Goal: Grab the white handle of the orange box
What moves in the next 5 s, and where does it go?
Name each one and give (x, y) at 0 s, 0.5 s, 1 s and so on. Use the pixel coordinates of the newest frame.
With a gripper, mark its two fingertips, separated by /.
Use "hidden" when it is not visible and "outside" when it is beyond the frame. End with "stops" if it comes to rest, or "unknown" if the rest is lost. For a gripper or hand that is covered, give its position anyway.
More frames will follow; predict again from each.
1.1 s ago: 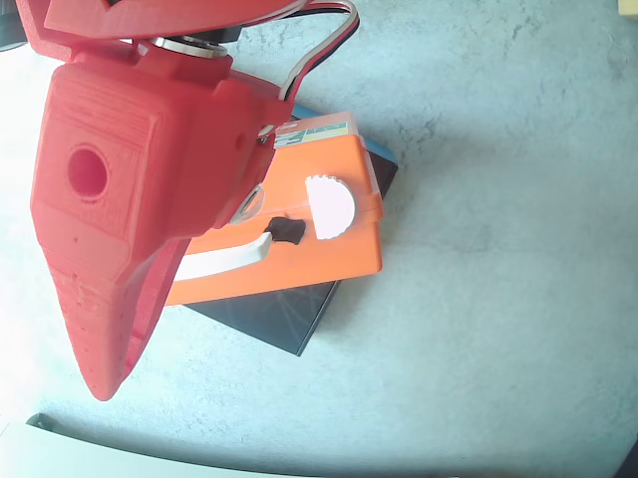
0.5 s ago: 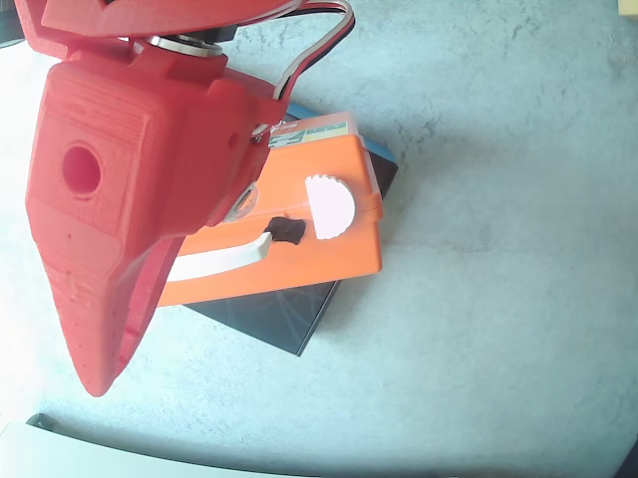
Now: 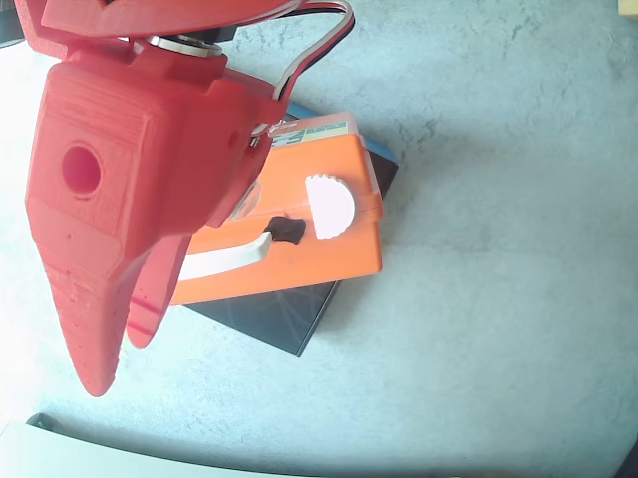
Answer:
orange first aid box with white handle: (225, 216) (225, 216) (225, 216) (225, 216) (225, 216) (225, 216) (225, 216) (225, 216) (225, 217) (225, 226) (191, 291)
red gripper: (97, 395)/(139, 346) (119, 349)/(157, 264) (154, 271)/(149, 202) (159, 237)/(157, 181) (156, 271)/(153, 216) (186, 250)/(178, 203) (231, 268)/(213, 227) (270, 291)/(247, 249) (258, 324)/(242, 273) (211, 339)/(208, 298) outside

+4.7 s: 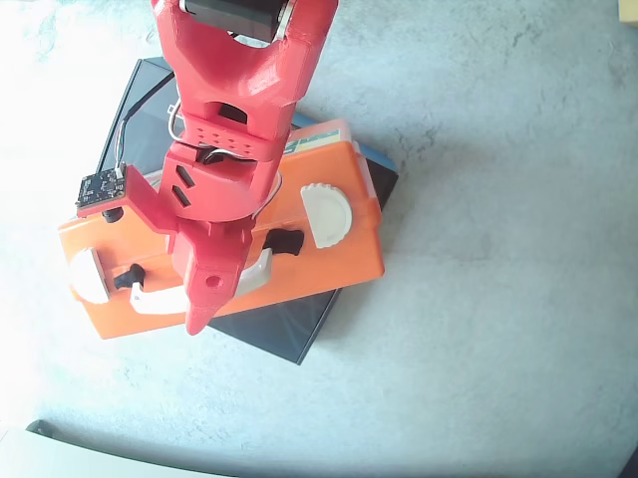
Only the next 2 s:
orange first aid box with white handle: (224, 231) (169, 331) (138, 377) (202, 270) (254, 383)
red gripper: (192, 334)/(195, 303) outside outside (96, 476)/(107, 449) outside

